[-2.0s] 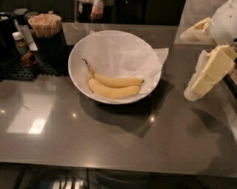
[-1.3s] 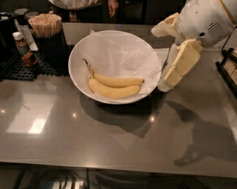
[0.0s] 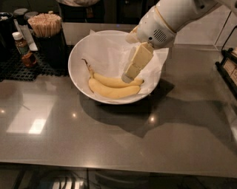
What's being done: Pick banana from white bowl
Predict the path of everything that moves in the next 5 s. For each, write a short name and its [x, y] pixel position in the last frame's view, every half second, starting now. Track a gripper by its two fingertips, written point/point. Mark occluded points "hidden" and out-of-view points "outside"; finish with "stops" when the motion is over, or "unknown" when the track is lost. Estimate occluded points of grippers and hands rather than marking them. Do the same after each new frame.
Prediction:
robot gripper: [126, 80]/[127, 39] [121, 78]/[127, 40] [121, 80]/[129, 44] [121, 82]/[129, 49] [121, 76]/[126, 57] [121, 74]/[123, 63] [117, 78]/[121, 61] [113, 83]/[120, 59] [112, 86]/[121, 60] [114, 87]/[122, 62] [115, 89]/[123, 65]

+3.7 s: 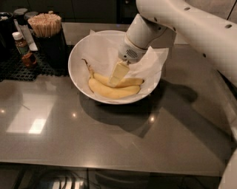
curved yellow banana: [112, 91] [113, 92] [114, 92] [115, 92] [116, 92] stops
white paper liner: [121, 66] [121, 67] [120, 67] [119, 68] [119, 68] [118, 68] stops
robot gripper: [111, 85]/[120, 58] [113, 86]/[121, 60] [114, 88]/[122, 63] [116, 88]/[124, 65] [120, 84]/[126, 65] [121, 81]/[126, 64] [117, 83]/[122, 61] [113, 84]/[118, 58] [113, 87]/[117, 59] [115, 86]/[118, 59] [114, 79]/[117, 55]

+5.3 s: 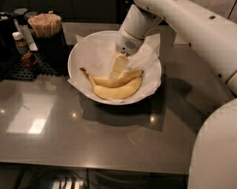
banana with dark stem: [113, 79] [113, 79] [114, 80] [114, 80] [115, 80] [116, 79] [117, 76] [117, 69] [116, 56] [117, 47] [120, 44]
white paper liner: [117, 67] [117, 67] [117, 69] [117, 69] [118, 72] [118, 75] [119, 72] [119, 68] stops
robot gripper: [111, 79]/[116, 54] [111, 85]/[116, 59] [112, 88]/[117, 63] [112, 87]/[117, 65] [113, 87]/[118, 69] [115, 87]/[119, 73] [116, 85]/[120, 71] [116, 77]/[120, 64] [114, 65]/[118, 50] [114, 57]/[118, 40] [116, 56]/[119, 35]

